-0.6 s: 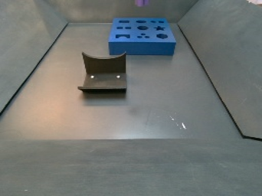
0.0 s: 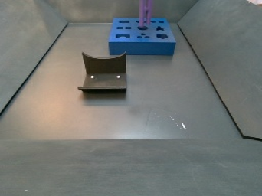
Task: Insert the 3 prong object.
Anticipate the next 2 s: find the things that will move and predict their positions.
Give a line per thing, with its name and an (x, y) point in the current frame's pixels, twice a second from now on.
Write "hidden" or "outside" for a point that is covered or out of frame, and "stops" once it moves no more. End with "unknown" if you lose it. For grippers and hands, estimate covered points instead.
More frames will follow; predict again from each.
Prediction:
purple three-prong object: (146, 7) (148, 14) (147, 15) (146, 16) (145, 18)

